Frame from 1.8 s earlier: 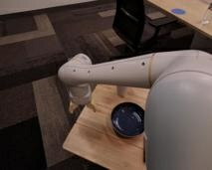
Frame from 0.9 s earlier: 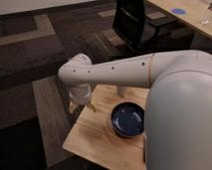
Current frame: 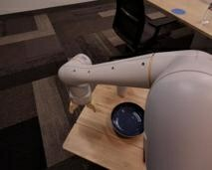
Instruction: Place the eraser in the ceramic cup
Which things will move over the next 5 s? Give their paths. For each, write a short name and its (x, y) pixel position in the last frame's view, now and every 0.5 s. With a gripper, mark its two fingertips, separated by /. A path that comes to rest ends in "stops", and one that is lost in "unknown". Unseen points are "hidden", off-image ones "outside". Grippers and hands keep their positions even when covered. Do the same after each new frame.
robot's right gripper: (75, 111)/(96, 109) (75, 111)/(96, 109) (86, 103)/(106, 100) (94, 97)/(114, 94) (104, 96)/(122, 92) (111, 79)/(129, 75) (111, 79)/(129, 75) (109, 79)/(126, 76) (108, 83)/(124, 80) (113, 84)/(116, 84) (117, 79)/(118, 78)

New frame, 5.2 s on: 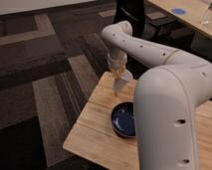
white paper cup: (122, 81) (123, 75) (127, 79) (132, 82) (131, 92) (131, 100) (132, 112) (133, 115) (133, 114) (130, 113) (127, 115)
robot's right gripper: (117, 75)/(118, 74) (116, 73)/(118, 72) (117, 73)/(118, 72) (124, 84)/(126, 83) (123, 90)/(124, 89) (122, 100)/(123, 99) (125, 112)/(126, 111) (126, 113)/(127, 111) (124, 111)/(125, 110) (120, 116)/(127, 107) (114, 120)/(130, 100)

